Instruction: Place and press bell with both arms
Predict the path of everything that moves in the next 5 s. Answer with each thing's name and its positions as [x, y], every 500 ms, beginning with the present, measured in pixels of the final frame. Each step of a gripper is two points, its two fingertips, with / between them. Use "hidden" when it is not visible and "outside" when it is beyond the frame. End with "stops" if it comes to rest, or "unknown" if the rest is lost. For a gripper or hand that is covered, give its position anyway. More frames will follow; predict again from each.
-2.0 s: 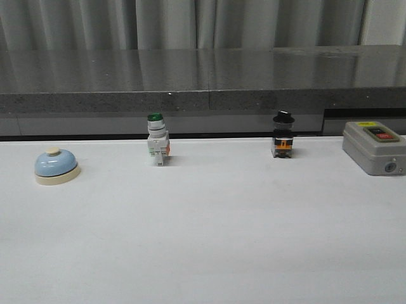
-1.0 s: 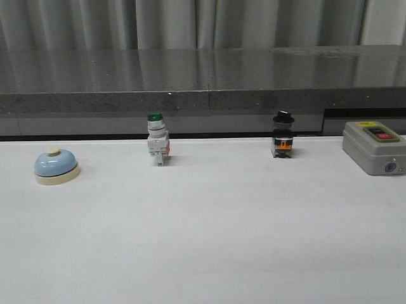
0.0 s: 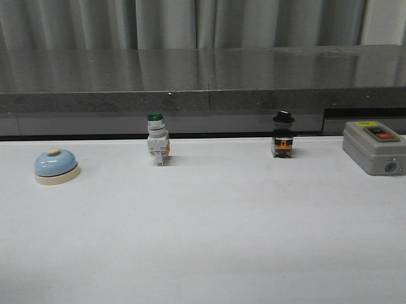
blue bell with cream base: [57, 167] [57, 167] [57, 167] [57, 167] [57, 167] [57, 168] [69, 159] [128, 108] [219, 163] [225, 205] [225, 206]
robot's left gripper: outside outside outside/[24, 51] [33, 111]/[72, 109] [45, 158]/[82, 157] [48, 173]/[83, 173] [49, 174]/[75, 174] [115, 113]/[141, 115] [207, 161]/[236, 170] [216, 204]/[245, 216] [210, 206]/[253, 225]

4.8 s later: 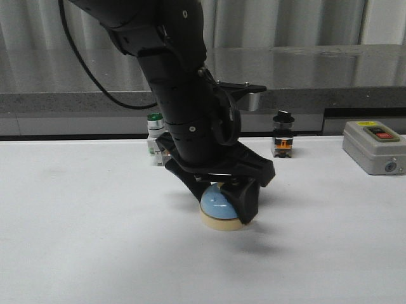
robot's left gripper: [214, 206]/[248, 221] [214, 181]/[260, 197] [175, 60]/[224, 58] outside/[21, 9] outside outside outside outside outside outside outside

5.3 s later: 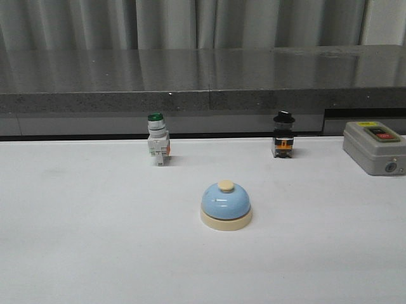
robot's right gripper: outside outside outside outside outside outside [376, 104]/[376, 104] [259, 152]/[259, 152] [224, 169]/[224, 169] [227, 187]/[227, 187] [245, 98]/[245, 98]

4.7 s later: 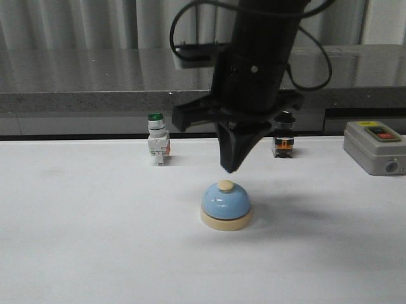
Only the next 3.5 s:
robot's right gripper: [228, 171]/[228, 171] [287, 60]/[287, 60] outside outside outside outside outside outside

